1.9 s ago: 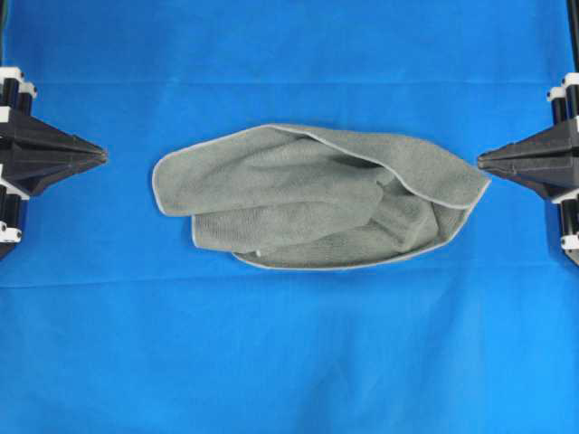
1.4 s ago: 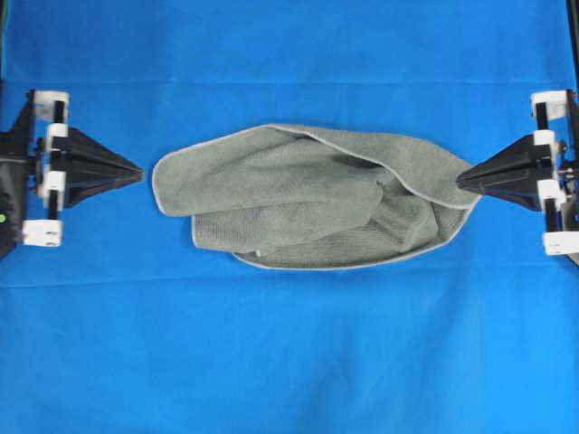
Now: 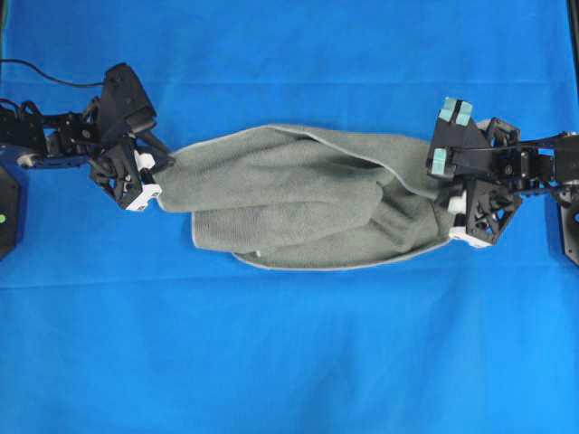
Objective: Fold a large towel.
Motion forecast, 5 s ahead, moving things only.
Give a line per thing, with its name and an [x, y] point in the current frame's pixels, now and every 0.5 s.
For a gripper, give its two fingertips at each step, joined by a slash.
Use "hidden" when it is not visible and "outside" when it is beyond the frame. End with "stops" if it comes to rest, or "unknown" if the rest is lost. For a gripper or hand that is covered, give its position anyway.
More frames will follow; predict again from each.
grey towel: [320, 195] [313, 183] [305, 171] [330, 113] [362, 43] [317, 24] [285, 180] [306, 257] [322, 198] [342, 141] [343, 170]
robot's left gripper: [166, 159]/[171, 169] [163, 161]/[165, 166] [138, 124]/[141, 131] [117, 38]/[120, 48] outside outside [6, 225]/outside [8, 114]/[5, 123] [133, 31]/[138, 37] outside [169, 100]/[172, 107]
robot's right gripper: [434, 211]/[442, 175] [440, 196]/[444, 180] [457, 152]/[461, 133] [504, 34]/[513, 12] outside outside outside outside [527, 18]/[543, 4] outside [515, 48]/[530, 35]

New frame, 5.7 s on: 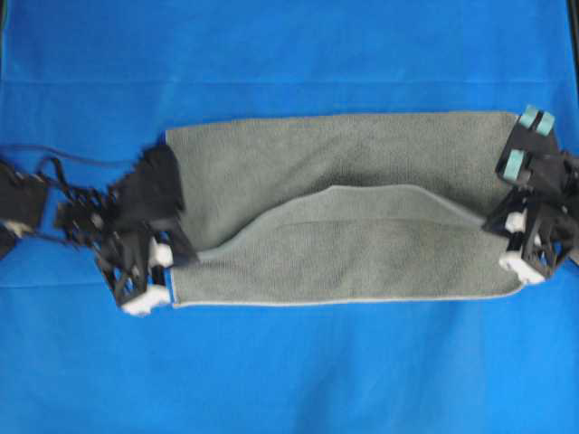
grey towel: [344, 209] [345, 215] [345, 215] [345, 215] [345, 215] [343, 210] [337, 187] [331, 164] [329, 150] [346, 168] [363, 186]
robot's left gripper: [196, 258]/[197, 265] [190, 282]/[191, 289] [183, 270]/[186, 317] [196, 184]/[206, 227] [189, 126]/[203, 164] [188, 135]/[200, 170] [185, 152]/[187, 160] [154, 129]/[156, 138] [158, 143]/[160, 153] [256, 269]/[254, 282] [368, 320]/[365, 334]
robot's right gripper: [482, 237]/[488, 222] [494, 287]/[497, 271] [506, 306]/[519, 258] [487, 204]/[511, 157] [489, 154]/[524, 115] [475, 154]/[507, 120] [482, 142]/[494, 129] [504, 103]/[519, 90] [504, 76]/[520, 62] outside outside

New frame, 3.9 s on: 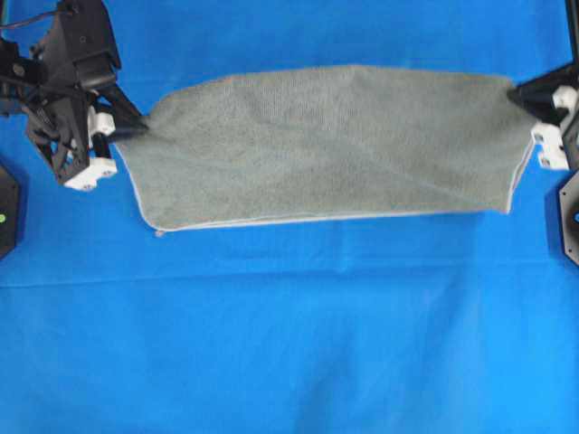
grey towel: [326, 146] [343, 164] [359, 182] [396, 196] [372, 192] [349, 189] [335, 194] [328, 205] [323, 213] stops
robot's left gripper: [145, 123]/[147, 133] [233, 245]/[231, 257] [341, 316]/[338, 329] [493, 357]/[491, 371] [481, 370]/[480, 382] [316, 342]/[315, 352] [299, 330]/[298, 341] [300, 308]/[295, 369] [202, 260]/[187, 327] [187, 83]/[198, 141] [255, 76]/[275, 123]
robot's right gripper: [506, 95]/[521, 81] outside outside outside [435, 8]/outside [295, 25]/[307, 10] [291, 30]/[302, 14] [293, 69]/[320, 17] [338, 100]/[364, 37] [412, 57]/[448, 2] [383, 62]/[418, 20]

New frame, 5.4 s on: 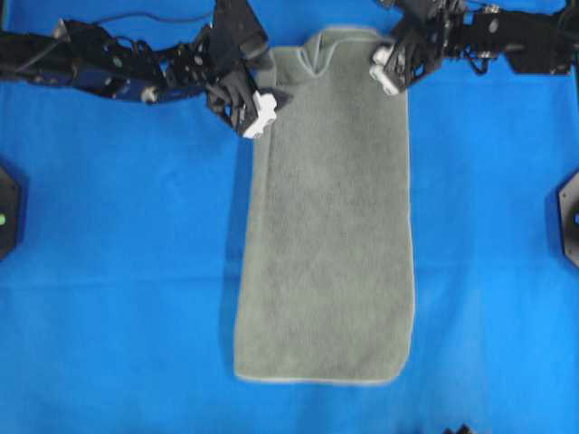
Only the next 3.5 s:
grey towel: [327, 212] [323, 204] [326, 180] [326, 196] [326, 241] [325, 257] stops
robot's left gripper: [274, 59]/[296, 100] [271, 52]/[277, 62] [274, 18]/[279, 27] [271, 54]/[275, 63] [251, 213]/[251, 224] [242, 300]/[239, 311] [247, 290]/[235, 341] [213, 318]/[186, 379]
robot's right gripper: [368, 61]/[400, 23] [371, 46]/[381, 33] [394, 19]/[406, 5] [401, 58]/[413, 42] [407, 190]/[414, 171] [388, 267]/[393, 248] [374, 319]/[382, 261] [405, 334]/[408, 266]

